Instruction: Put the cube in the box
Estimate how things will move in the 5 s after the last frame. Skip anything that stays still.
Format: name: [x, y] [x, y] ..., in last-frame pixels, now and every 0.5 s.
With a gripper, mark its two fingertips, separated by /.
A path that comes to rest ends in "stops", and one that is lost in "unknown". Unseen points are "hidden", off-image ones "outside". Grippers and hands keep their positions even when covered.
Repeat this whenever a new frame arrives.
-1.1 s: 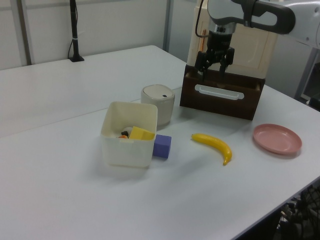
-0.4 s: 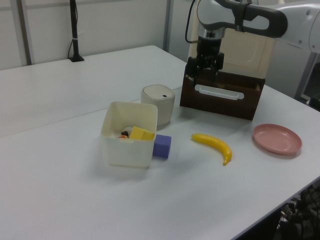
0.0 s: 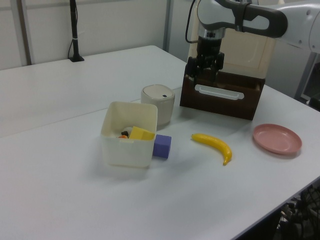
purple cube: [162, 146] [162, 146] [162, 146] [162, 146] [162, 146] [162, 146] [163, 143] [166, 138] [176, 108] [161, 108] [146, 127]
gripper: [211, 82]/[193, 86] [210, 82]/[194, 87] [206, 88]/[198, 96] [195, 102]/[192, 112] [181, 121]/[179, 133] [172, 134]/[170, 147] [167, 143]/[164, 154] [171, 134]/[168, 144] [184, 104]/[181, 113] [162, 102]/[159, 111] [144, 113]/[137, 124]

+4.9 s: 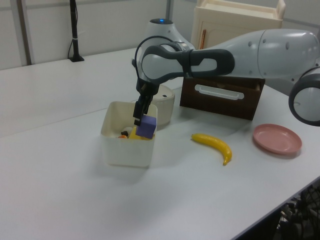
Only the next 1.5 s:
gripper: [145, 113]/[138, 124] [148, 101]/[139, 112] [184, 92]/[172, 100] [199, 85]/[182, 90]

